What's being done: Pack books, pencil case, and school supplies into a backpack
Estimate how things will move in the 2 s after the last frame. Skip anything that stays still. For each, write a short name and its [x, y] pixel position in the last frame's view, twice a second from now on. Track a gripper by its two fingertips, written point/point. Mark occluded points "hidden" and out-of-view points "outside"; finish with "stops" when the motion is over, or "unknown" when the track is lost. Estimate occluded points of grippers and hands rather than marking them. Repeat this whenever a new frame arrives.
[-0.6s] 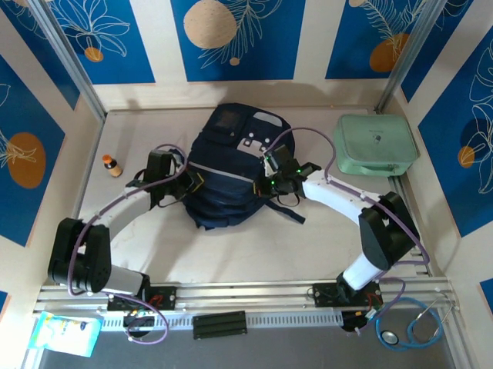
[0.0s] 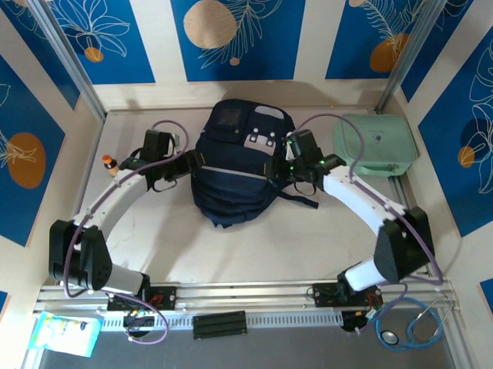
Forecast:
left gripper: [203, 164]/[183, 154] [183, 172]/[153, 169] [163, 180]/[123, 184] [168, 178]/[129, 181] [169, 178]/[131, 181]
right gripper: [266, 172]/[282, 153] [299, 178]/[326, 174] [333, 183]/[371, 194] [318, 176]/[355, 178] [310, 172]/[345, 175]

